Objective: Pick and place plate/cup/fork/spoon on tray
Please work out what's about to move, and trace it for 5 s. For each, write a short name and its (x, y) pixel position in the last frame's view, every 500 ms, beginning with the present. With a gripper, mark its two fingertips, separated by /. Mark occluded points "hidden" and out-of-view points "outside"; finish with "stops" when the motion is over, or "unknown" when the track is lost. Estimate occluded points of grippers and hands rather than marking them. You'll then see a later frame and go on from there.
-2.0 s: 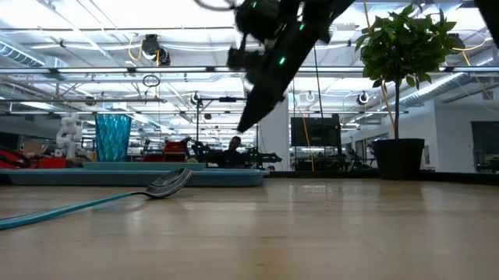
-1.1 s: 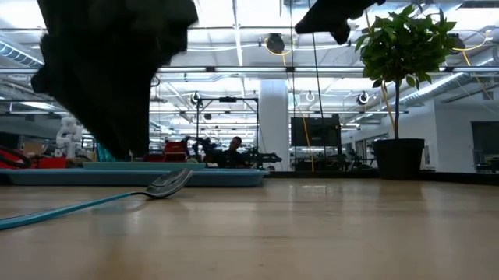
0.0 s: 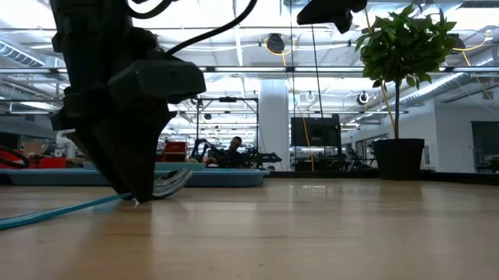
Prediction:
spoon with teal handle: (101, 201) (130, 131) (175, 24) (206, 12) (223, 15) (241, 18) (243, 21) (254, 26) (257, 27) (259, 30) (261, 31)
robot's left gripper: (147, 222)/(162, 225) (180, 174)/(181, 174) (204, 2)/(204, 1) outside outside (251, 6)/(252, 6) (250, 5)/(250, 5) outside (214, 59)/(219, 55) (240, 66)/(249, 58) (256, 61)/(261, 55)
robot's right gripper: (297, 17)/(297, 18) (295, 13)/(295, 14) (281, 3)/(281, 4) (254, 22)/(256, 28) (231, 31)/(235, 40) (221, 38)/(224, 48) (223, 53)/(224, 54) (240, 62)/(240, 62) (250, 66)/(250, 66) stops

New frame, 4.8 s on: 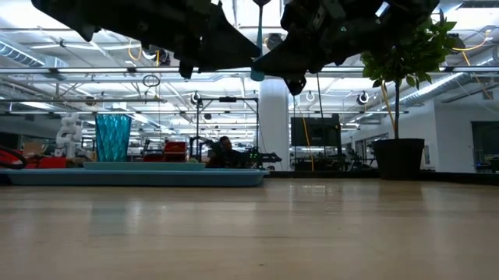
spoon with teal handle: (260, 32) (261, 29) (262, 27) (255, 36) (241, 55) (230, 73) (225, 87) (225, 94) (225, 94) (225, 94) (230, 100)
robot's left gripper: (253, 65)/(260, 58) (258, 56)/(262, 51) (264, 52)/(264, 51) (259, 48)/(259, 48) (237, 91)/(237, 90) (230, 97)/(230, 97) (227, 117)/(227, 117) (227, 123)/(228, 123) stops
robot's right gripper: (251, 67)/(251, 67) (251, 63)/(251, 63) (250, 60)/(250, 61) (261, 58)/(260, 64) (261, 32)/(265, 39) (243, 57)/(251, 63) (224, 78)/(233, 84) (223, 83)/(230, 88) (224, 88)/(224, 88) stops

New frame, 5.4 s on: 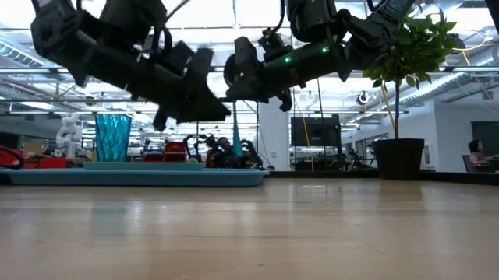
spoon with teal handle: (235, 106) (242, 118) (242, 131) (239, 147) (242, 158) (243, 158) (242, 161) (241, 165) (242, 170) stops
robot's left gripper: (227, 124)/(232, 120) (195, 59)/(200, 49) (174, 20)/(175, 6) (175, 17)/(176, 3) (175, 21)/(177, 8) (175, 23)/(177, 10) (175, 24)/(177, 11) (175, 26)/(176, 13) (174, 34)/(175, 23) stops
robot's right gripper: (227, 95)/(227, 95) (236, 112)/(236, 113) (236, 117)/(236, 118) (233, 156)/(233, 156) (239, 160)/(240, 161) (240, 160)/(242, 161) (241, 161)/(243, 162) (240, 161)/(246, 164) (231, 136)/(238, 140) (239, 159)/(239, 159) (247, 179)/(247, 179)

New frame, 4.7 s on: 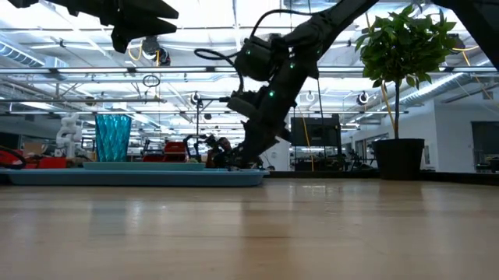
robot's left gripper: (173, 34)/(175, 23) (173, 36)/(175, 24) (173, 36)/(175, 25) (173, 37)/(174, 26) (136, 20)/(136, 20) (135, 45)/(134, 45) (138, 67)/(138, 67) (142, 76)/(141, 75) (141, 76)/(141, 76) (142, 72)/(142, 72) (143, 70)/(143, 70)
robot's right gripper: (246, 163)/(246, 163) (246, 179)/(246, 179) (245, 179)/(245, 179) (243, 151)/(243, 151) (263, 63)/(263, 63) (343, 63)/(343, 63) (378, 61)/(378, 61) (403, 44)/(403, 44) (402, 49)/(402, 49) (392, 65)/(392, 65) (389, 78)/(389, 78)

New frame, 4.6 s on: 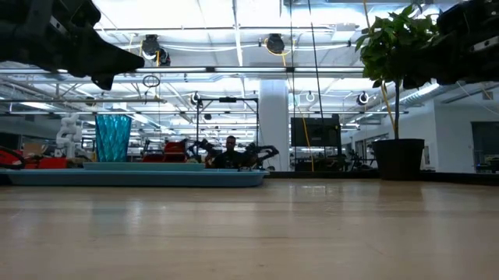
robot's left gripper: (142, 71)/(142, 71) (144, 68)/(144, 68) (145, 69)/(144, 69) (132, 78)/(132, 78) (126, 66)/(126, 66) (128, 84)/(128, 84) (120, 68)/(119, 68) (116, 62)/(116, 61) (119, 81)/(119, 81) stops
robot's right gripper: (391, 67)/(391, 67) (390, 83)/(390, 83) stops

